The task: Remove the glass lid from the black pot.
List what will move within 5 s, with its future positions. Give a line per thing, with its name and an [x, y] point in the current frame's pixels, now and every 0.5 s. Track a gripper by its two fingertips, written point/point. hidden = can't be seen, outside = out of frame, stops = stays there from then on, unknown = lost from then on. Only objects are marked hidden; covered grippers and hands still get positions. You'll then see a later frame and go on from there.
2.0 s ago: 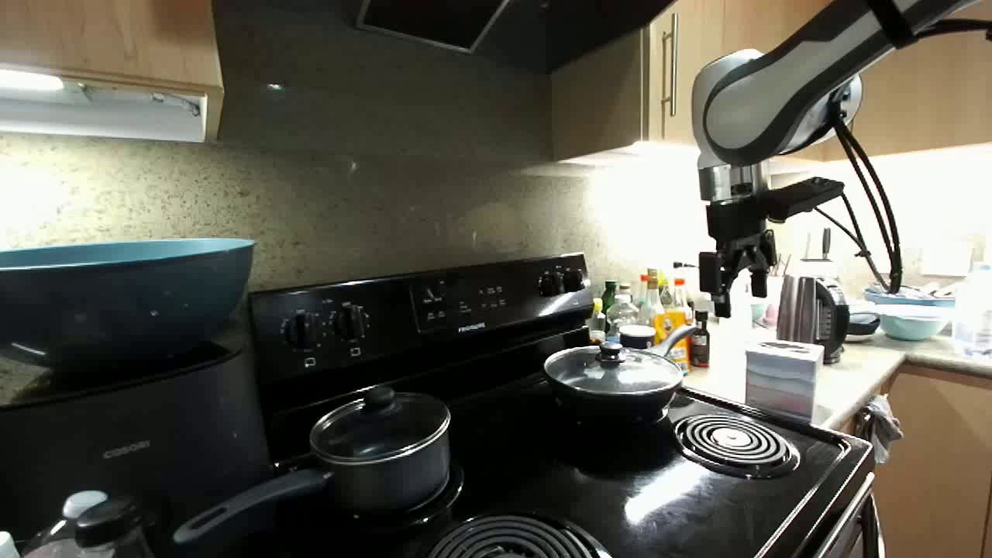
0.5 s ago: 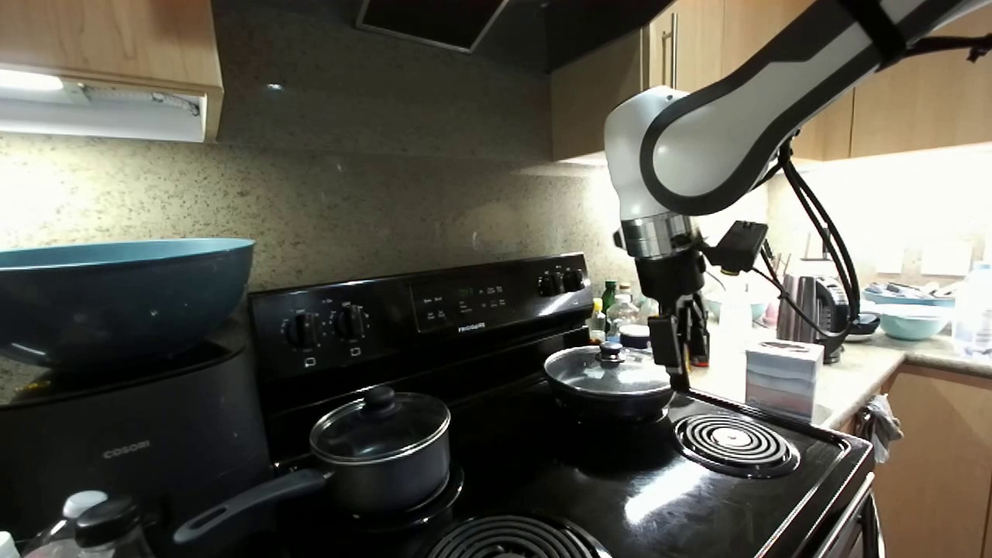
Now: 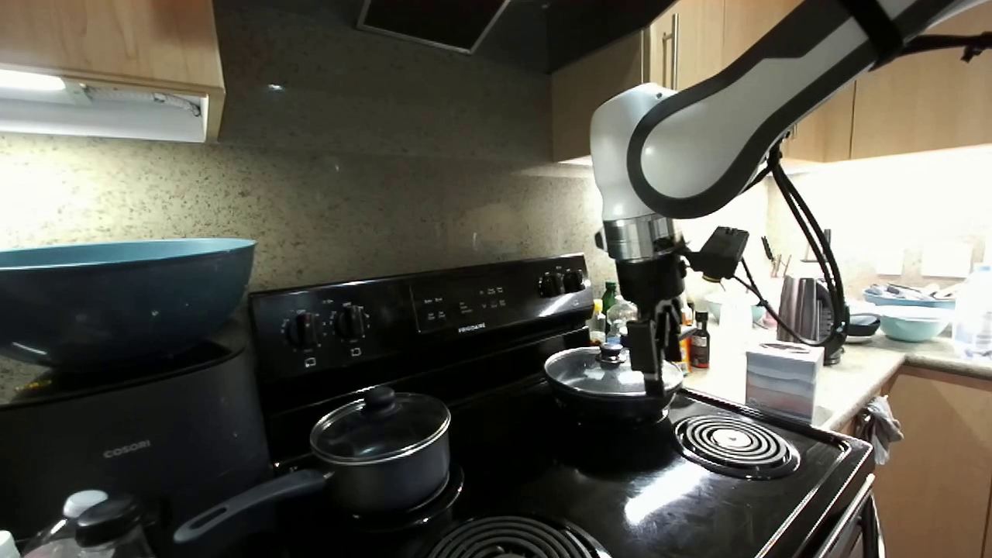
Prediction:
gripper: [674, 361]/[657, 394] [565, 391]/[541, 428] [564, 389]/[539, 426] [480, 391]/[440, 429] [455, 394]/[412, 433] [434, 382]/[387, 419] [414, 370]/[364, 406] [415, 371]/[365, 406] [400, 374]/[352, 407] [394, 387]/[353, 415] [386, 390]/[363, 406]

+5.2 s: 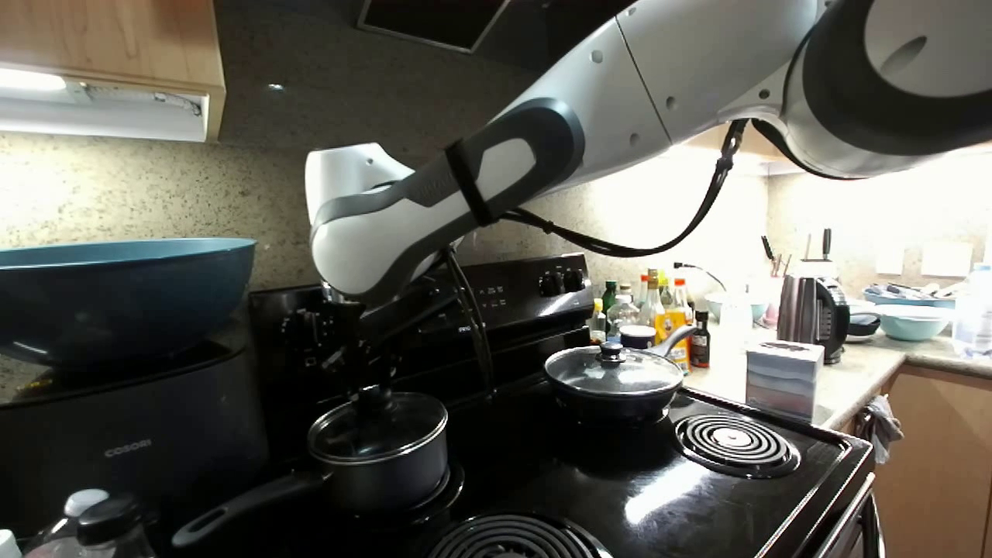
glass lid with black knob: [377, 425] [367, 411] [360, 371] [383, 332] [397, 336] [446, 341] [486, 344] [510, 351] [522, 380] [527, 406] [518, 423]
gripper: [386, 390]/[362, 406] [377, 379]/[352, 395] [366, 335]/[339, 348] [402, 298]/[375, 308] [409, 302]/[382, 312] [454, 315]/[430, 325] [513, 316]/[489, 326] [517, 321]/[494, 332] [531, 356]/[509, 368] [535, 372]/[513, 384] [524, 395]/[503, 407]

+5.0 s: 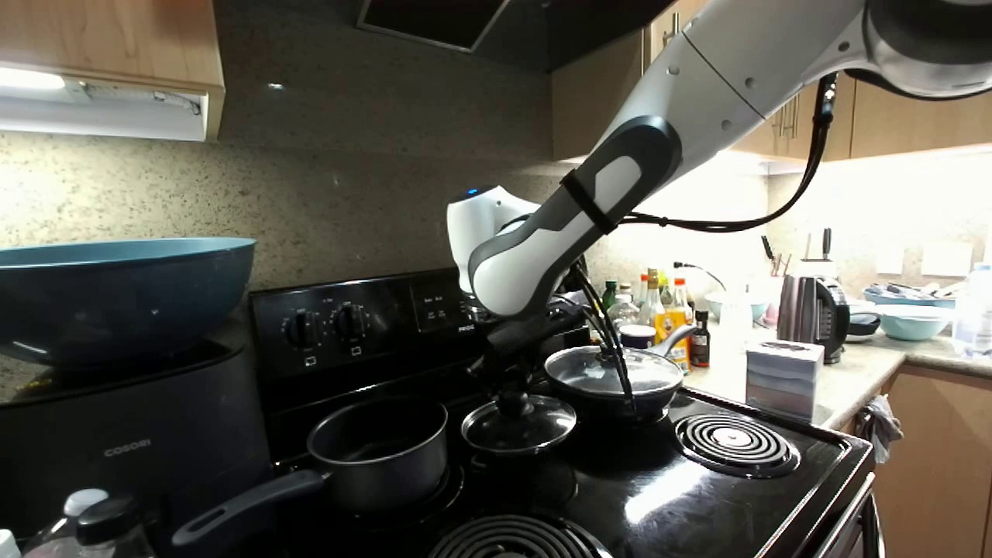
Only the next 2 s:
gripper: [524, 395]/[503, 407] [524, 407]/[504, 419] [524, 407]/[504, 418] [528, 398]/[497, 415] [520, 377]/[479, 398]

